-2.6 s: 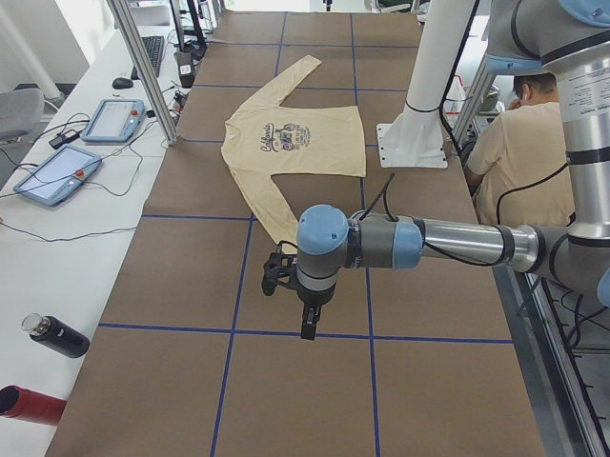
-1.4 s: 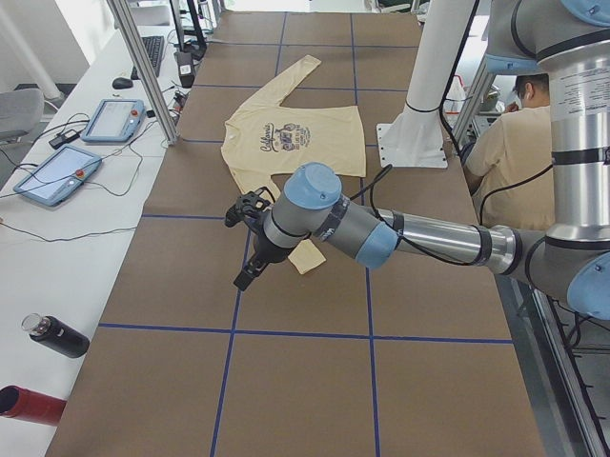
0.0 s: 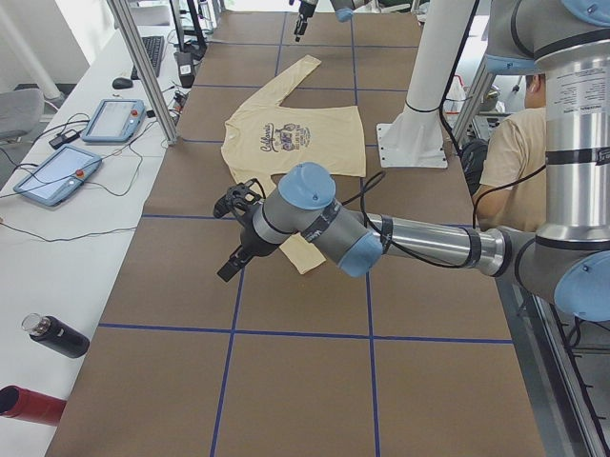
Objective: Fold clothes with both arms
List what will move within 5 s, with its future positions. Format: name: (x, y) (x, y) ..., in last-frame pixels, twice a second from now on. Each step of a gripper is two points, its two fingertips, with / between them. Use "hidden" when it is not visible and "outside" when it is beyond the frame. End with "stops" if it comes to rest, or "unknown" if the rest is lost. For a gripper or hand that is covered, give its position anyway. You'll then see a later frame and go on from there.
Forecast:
robot's right gripper: (298, 42)/(296, 36) (301, 52)/(300, 47) (309, 55)/(308, 50) (309, 57)/(308, 53) (307, 59)/(306, 55) (308, 59)/(307, 55) (307, 57)/(307, 57) (300, 54)/(300, 54) (277, 44)/(276, 44) (254, 67)/(254, 67) (248, 97)/(249, 96)

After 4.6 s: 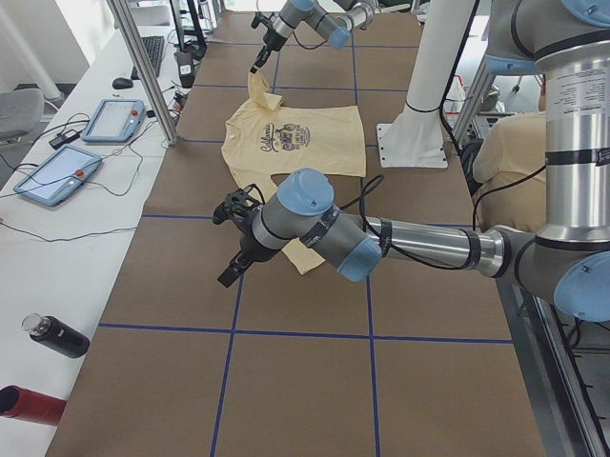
robot's left gripper: (223, 281)/(247, 255) (224, 282)/(247, 257) (224, 285)/(247, 259) (224, 285)/(248, 259) (227, 270)/(252, 246) (249, 252)/(271, 231) (263, 258)/(279, 236) (277, 264)/(287, 242) (286, 273)/(291, 257) (297, 270)/(300, 256) (299, 273)/(302, 260)
robot's right gripper: (252, 72)/(252, 72) (248, 105)/(248, 105) (248, 134)/(249, 134) (242, 141)/(247, 133) (231, 120)/(240, 107) (245, 89)/(249, 77) (273, 49)/(272, 39) (293, 29)/(290, 20) (299, 25)/(295, 17) stops

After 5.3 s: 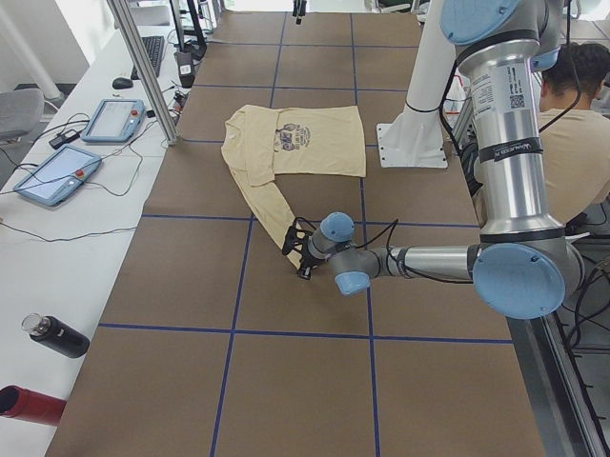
yellow long-sleeve shirt: (287, 155) (287, 155) (287, 154) (287, 152) (287, 147) (288, 143) stops
robot's left gripper: (299, 273)/(302, 262) (300, 272)/(302, 265) (301, 258)/(301, 258) (295, 209)/(295, 209) (281, 135)/(281, 135) (265, 98)/(265, 98) (260, 94)/(260, 93) (266, 88)/(266, 88) (267, 91)/(265, 76) (270, 103)/(270, 87) (292, 136)/(294, 117)
robot's right gripper: (298, 25)/(295, 17) (298, 25)/(294, 17) (298, 25)/(294, 17) (298, 25)/(294, 17) (298, 25)/(294, 18) (298, 25)/(294, 18) (297, 25)/(294, 18) (298, 25)/(294, 18) (297, 25)/(294, 18) (296, 31)/(295, 25) (308, 56)/(307, 49)

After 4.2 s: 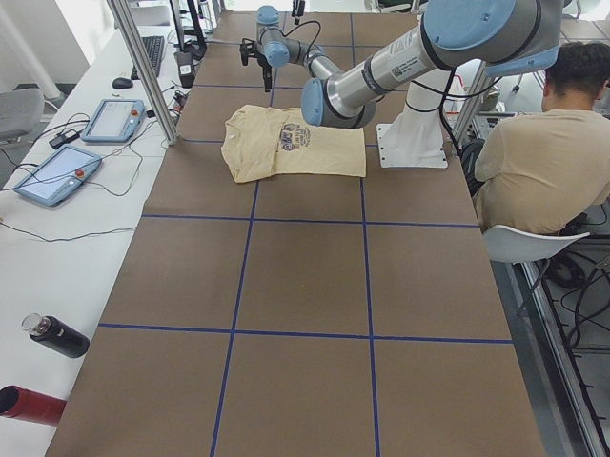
robot's left gripper: (267, 92)/(266, 76) (275, 114)/(275, 97) (307, 146)/(310, 127) (340, 166)/(341, 148) (358, 176)/(357, 163) (360, 178)/(360, 171) (362, 178)/(361, 172) (363, 176)/(363, 173) (363, 175)/(363, 173) (363, 172)/(363, 172) (364, 170)/(364, 170)
robot's right gripper: (296, 25)/(294, 18) (299, 39)/(298, 33) (316, 67)/(315, 59) (337, 88)/(336, 79) (342, 92)/(341, 83) (342, 92)/(341, 83) (342, 92)/(341, 83) (342, 92)/(341, 83) (342, 92)/(341, 83) (346, 98)/(345, 89) (348, 107)/(347, 99)

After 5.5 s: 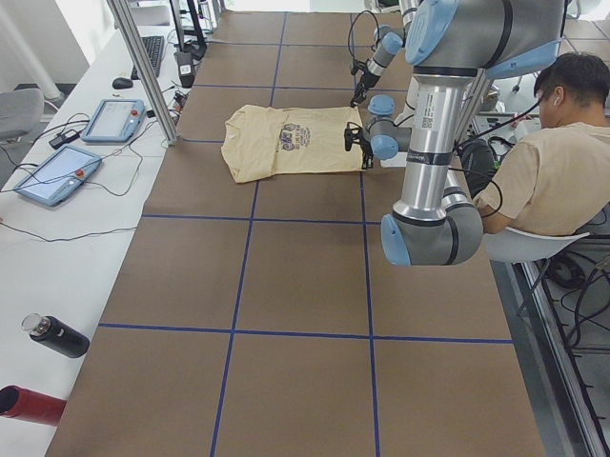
yellow long-sleeve shirt: (291, 142) (291, 142) (291, 142) (291, 141) (294, 140) (305, 139) (316, 137) (321, 136) (310, 142) (305, 144) (302, 144)
robot's left gripper: (364, 168)/(364, 168) (363, 168)/(363, 168) (363, 168)/(363, 168) (364, 166)/(364, 166) (364, 165)/(364, 165) (367, 150)/(367, 150) (386, 119)/(386, 118) (383, 128)/(383, 128) (340, 138)/(340, 138) (318, 131)/(318, 131) (291, 150)/(291, 150)
robot's right gripper: (352, 108)/(351, 105) (353, 108)/(353, 105) (354, 108)/(354, 106) (355, 109)/(355, 107) (355, 108)/(355, 108) (356, 95)/(356, 95) (375, 67)/(375, 67) (370, 68)/(370, 68) (332, 81)/(332, 81) (310, 74)/(310, 73) (287, 89)/(287, 89)

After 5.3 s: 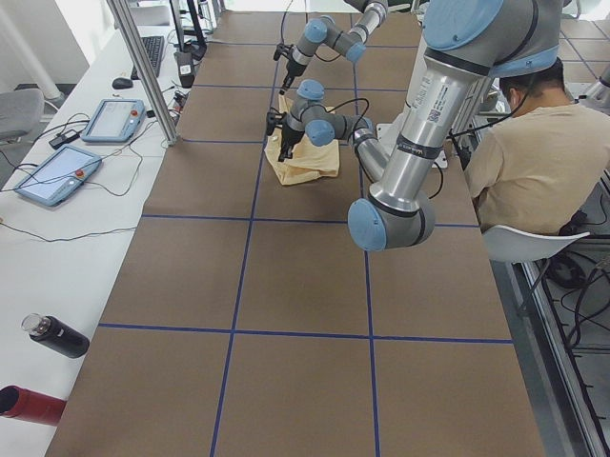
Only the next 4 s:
yellow long-sleeve shirt: (301, 144) (301, 143) (301, 143) (301, 143) (301, 144) (301, 144) (301, 144) (297, 147) (280, 158)
robot's left gripper: (280, 162)/(280, 161) (272, 168)/(272, 168) (271, 169)/(272, 162) (285, 174)/(289, 156) (322, 179)/(323, 160) (333, 176)/(333, 166) (333, 171)/(333, 169) (314, 178)/(314, 177) (255, 189)/(256, 189)
robot's right gripper: (281, 94)/(282, 94) (279, 96)/(279, 96) (275, 99)/(276, 97) (276, 92)/(277, 82) stops

